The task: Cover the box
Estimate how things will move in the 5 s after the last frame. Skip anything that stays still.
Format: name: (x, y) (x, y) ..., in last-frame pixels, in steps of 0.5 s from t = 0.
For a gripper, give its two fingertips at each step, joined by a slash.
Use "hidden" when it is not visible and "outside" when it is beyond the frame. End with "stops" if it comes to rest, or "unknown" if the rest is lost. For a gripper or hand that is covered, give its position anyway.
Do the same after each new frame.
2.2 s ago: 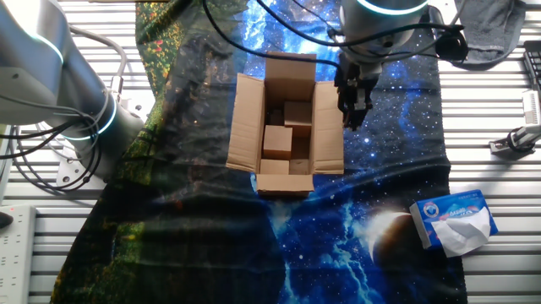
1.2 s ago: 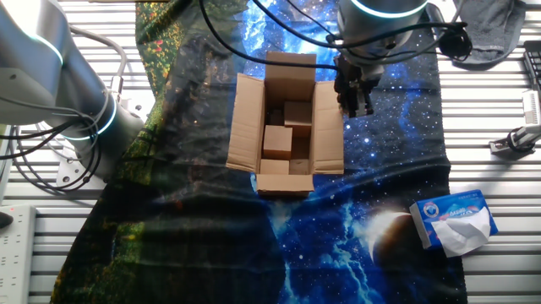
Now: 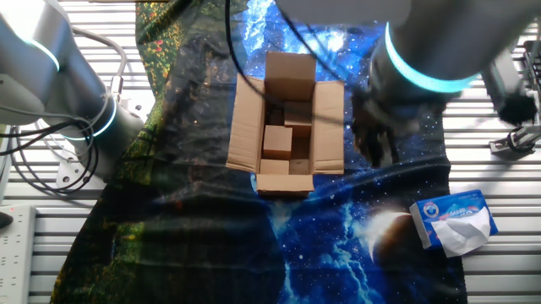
gripper: (358, 146)/(358, 146) (349, 161)/(349, 161) (338, 169)/(338, 170) (335, 166)/(338, 176) (336, 167)/(339, 177) (337, 167)/(340, 178) (336, 167)/(339, 178) (337, 167)/(340, 178) (336, 168)/(339, 178) (312, 174)/(314, 185) (299, 179)/(302, 189)

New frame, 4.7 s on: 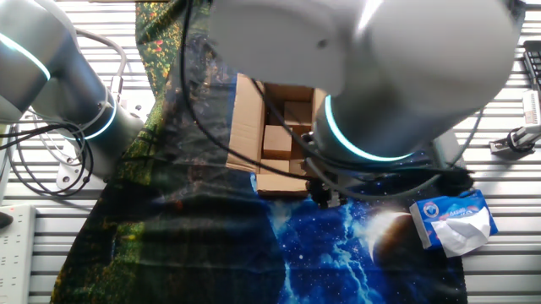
gripper: (308, 176)/(310, 187) (299, 180)/(302, 190) (298, 181)/(301, 192) (298, 182)/(301, 192) (298, 182)/(301, 192) (298, 182)/(301, 192) (296, 177)/(302, 197) (298, 182)/(301, 194) (299, 185)/(300, 189) stops

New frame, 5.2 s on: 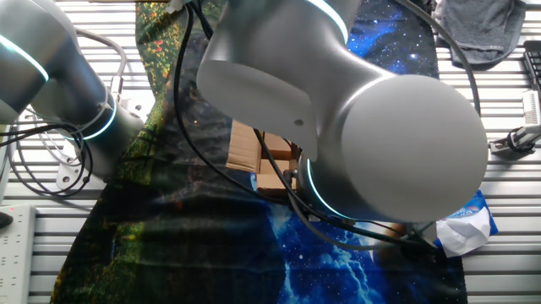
gripper: (300, 184)/(301, 189) (300, 180)/(300, 191) (301, 180)/(300, 191) (301, 176)/(301, 187) (304, 168)/(303, 179) (305, 159)/(303, 170) (308, 154)/(307, 164) (310, 148)/(308, 158) (310, 147)/(309, 157) (311, 145)/(310, 155) (309, 141)/(305, 161)

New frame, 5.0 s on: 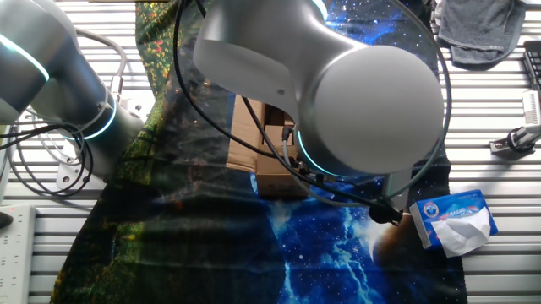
gripper: (309, 142)/(306, 161) (306, 146)/(304, 156) (302, 148)/(301, 158) (300, 150)/(299, 160) (300, 151)/(299, 161) (300, 152)/(299, 162) (299, 147)/(297, 157) (296, 146)/(296, 156) (294, 149)/(294, 159) (294, 151)/(293, 165) (293, 151)/(293, 171)

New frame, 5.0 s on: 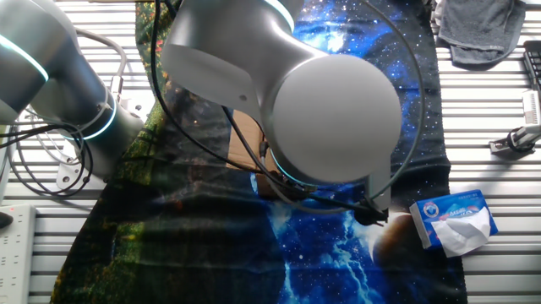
gripper: (293, 151)/(293, 171) (292, 159)/(292, 169) (292, 155)/(292, 175) (292, 159)/(292, 178) (292, 165)/(292, 175) (292, 166)/(292, 176) (292, 166)/(292, 176) (292, 170)/(292, 173) (291, 170)/(292, 174) (292, 161)/(292, 181) (288, 148)/(289, 178)

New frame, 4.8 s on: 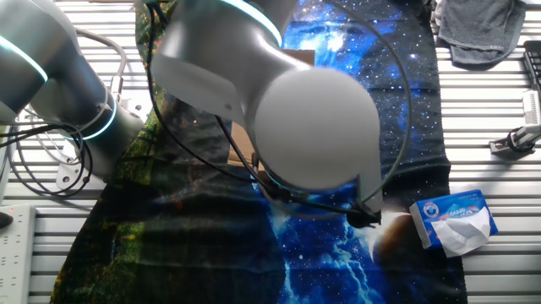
gripper: (290, 154)/(291, 183) (287, 144)/(288, 175) (284, 136)/(285, 163) (268, 137)/(268, 157) (263, 137)/(262, 157) (258, 134)/(257, 155) (258, 139)/(258, 153) (257, 144)/(257, 154) (256, 142)/(256, 152) (257, 143)/(256, 153) (257, 147)/(256, 149)

